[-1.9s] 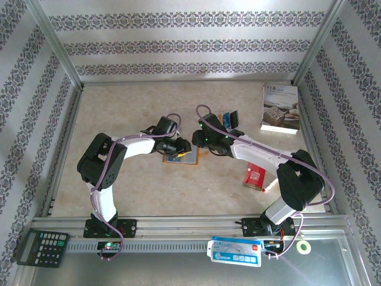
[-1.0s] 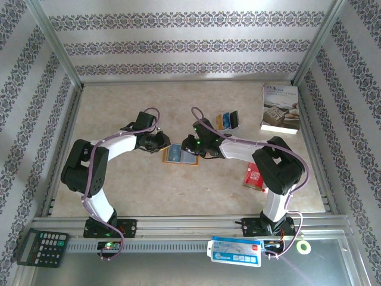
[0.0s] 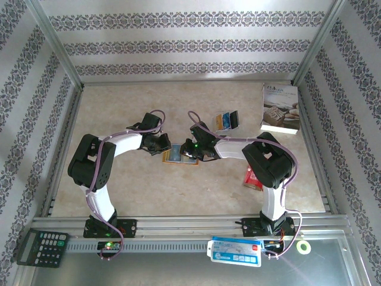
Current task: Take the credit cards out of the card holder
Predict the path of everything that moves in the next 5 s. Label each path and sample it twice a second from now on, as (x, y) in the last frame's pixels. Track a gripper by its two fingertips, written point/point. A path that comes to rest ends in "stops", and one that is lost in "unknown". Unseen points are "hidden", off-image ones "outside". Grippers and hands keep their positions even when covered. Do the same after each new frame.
blue credit card: (174, 153) (174, 153) (177, 152) (179, 152) (180, 152) (180, 152) (185, 150) (190, 137) (188, 123) (186, 117) (186, 118)
robot's left gripper: (169, 149)/(170, 149) (169, 149)/(169, 149) (168, 149)/(170, 148) (166, 149)/(168, 148) (170, 151)/(173, 151) (170, 153)/(172, 152) (170, 152)/(173, 152) (167, 143)/(177, 139) (180, 129)/(184, 124) (185, 122)/(185, 122) (185, 122)/(185, 122)
robot's right gripper: (181, 153)/(183, 154) (181, 153)/(182, 153) (183, 152)/(183, 152) (185, 152)/(185, 152) (185, 152)/(186, 152) (183, 152)/(186, 154) (187, 152)/(187, 152) (195, 137)/(195, 137) (192, 124)/(192, 124) (192, 120)/(192, 120) (190, 121)/(190, 121)

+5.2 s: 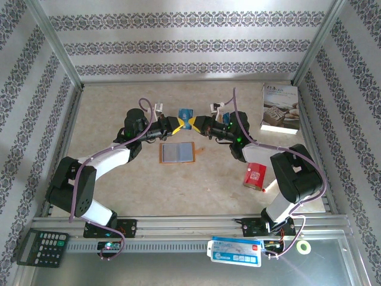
blue credit card: (185, 119) (211, 116) (220, 117) (224, 118) (227, 119) hidden hidden hidden (226, 121) stops
robot's left gripper: (183, 123)/(184, 123) (159, 135)/(166, 129) (145, 144)/(160, 135) (144, 145)/(160, 136) (144, 145)/(160, 135) (144, 144)/(159, 135) (134, 150)/(148, 137) (131, 151)/(142, 138) (136, 152)/(146, 139) (139, 153)/(148, 140) (151, 154)/(155, 148)
robot's right gripper: (189, 121)/(189, 121) (212, 120)/(212, 120) (233, 114)/(233, 114) (231, 119)/(231, 119) (230, 117)/(231, 117) (224, 117)/(232, 118) (187, 145)/(198, 144) (174, 151)/(186, 149) (171, 155)/(183, 153) (175, 155)/(184, 154) (177, 154)/(183, 153)

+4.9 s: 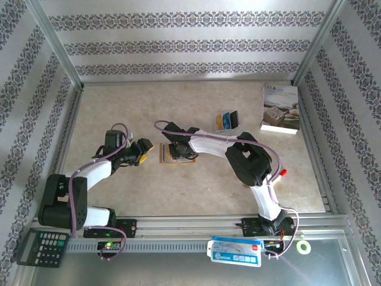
robot's left gripper: (147, 155)/(153, 146) (163, 151)/(165, 149) (168, 153)/(168, 152) (166, 154)/(167, 154) (176, 152)/(180, 149) (169, 146)/(174, 143) (150, 151)/(155, 145) (154, 151)/(156, 148) (162, 154)/(165, 152) (166, 153)/(170, 150) (168, 152)/(171, 148)
robot's right gripper: (177, 154)/(183, 153) (177, 154)/(183, 153) (177, 154)/(183, 153) (189, 148)/(195, 147) (195, 143)/(202, 143) (189, 144)/(198, 144) (171, 155)/(179, 153) (176, 155)/(178, 155) stops

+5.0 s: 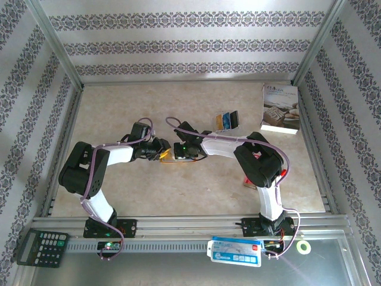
robot's left gripper: (168, 152)/(171, 148) (170, 151)/(171, 150) (171, 152)/(171, 152) (171, 150)/(171, 150) (180, 149)/(185, 145) (185, 153)/(192, 149) (166, 141)/(171, 137) (165, 148)/(169, 146) (163, 148)/(166, 147) (165, 149)/(167, 149) (164, 152)/(165, 151)
robot's right gripper: (177, 155)/(178, 155) (178, 155)/(179, 155) (177, 154)/(179, 154) (182, 142)/(188, 143) (196, 139)/(203, 140) (200, 138)/(207, 140) (187, 143)/(191, 144) (178, 149)/(179, 149) (176, 151)/(178, 152) stops

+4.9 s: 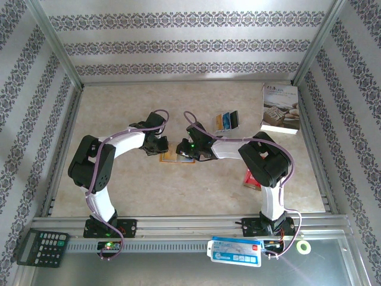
gold credit card: (170, 152) (170, 152) (170, 152) (171, 151) (172, 151) (174, 151) (178, 150) (180, 150) (180, 149) (179, 149) (183, 147)
robot's left gripper: (164, 152)/(165, 151) (164, 152)/(164, 152) (164, 152)/(164, 152) (163, 152)/(165, 152) (161, 152)/(164, 152) (164, 147)/(168, 146) (169, 151)/(172, 150) (167, 151)/(170, 150) (173, 150)/(175, 149) stops
robot's right gripper: (177, 152)/(179, 153) (177, 152)/(178, 152) (177, 152)/(178, 153) (175, 151)/(177, 152) (177, 152)/(177, 152) (181, 151)/(181, 151) (182, 150)/(182, 150) (186, 150)/(186, 150) (185, 149)/(186, 149) (182, 147)/(184, 149) (187, 146)/(187, 146)

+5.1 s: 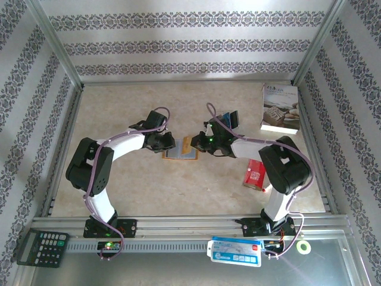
gold credit card: (187, 145) (204, 132) (219, 117) (221, 119) (220, 122) stops
robot's left gripper: (172, 147)/(174, 146) (160, 148)/(171, 145) (147, 149)/(164, 143) (145, 143)/(160, 135) (146, 144)/(161, 136) (144, 142)/(159, 134) (130, 142)/(145, 132) (127, 142)/(141, 131) stops
robot's right gripper: (191, 144)/(191, 144) (208, 132)/(208, 132) (225, 116)/(225, 116) (224, 116)/(224, 116) (222, 118)/(223, 118) (221, 115)/(227, 116) (181, 141)/(192, 141) (168, 150)/(180, 149) (168, 152)/(180, 150) (169, 153)/(178, 151) (170, 154)/(176, 153)

